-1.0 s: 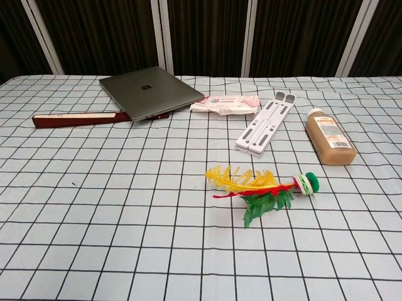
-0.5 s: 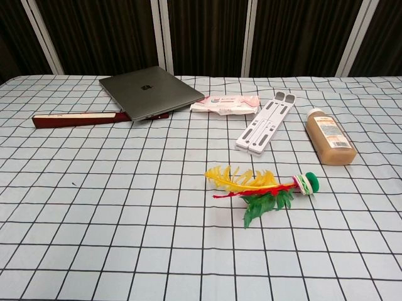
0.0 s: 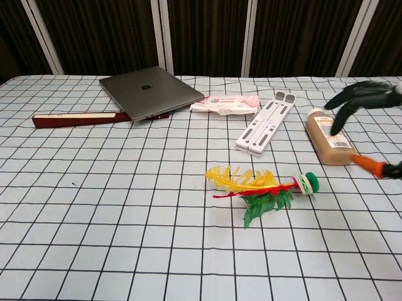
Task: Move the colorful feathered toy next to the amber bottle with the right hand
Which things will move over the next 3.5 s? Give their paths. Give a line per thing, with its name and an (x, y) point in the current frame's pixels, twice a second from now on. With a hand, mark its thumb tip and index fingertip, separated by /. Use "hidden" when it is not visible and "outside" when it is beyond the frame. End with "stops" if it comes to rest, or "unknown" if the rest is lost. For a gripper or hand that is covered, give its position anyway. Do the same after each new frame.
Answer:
colorful feathered shuttlecock toy: (264, 190) (264, 190) (264, 190) (264, 191) (268, 188) (304, 159) (339, 141) (337, 141)
five-fingered robot hand: (352, 157)/(333, 134) (253, 206)/(245, 189) (234, 200)/(228, 185) (227, 201)/(224, 191) (235, 185)/(234, 180) (297, 131)/(292, 122) (374, 99)/(360, 65) (398, 95)/(384, 32)

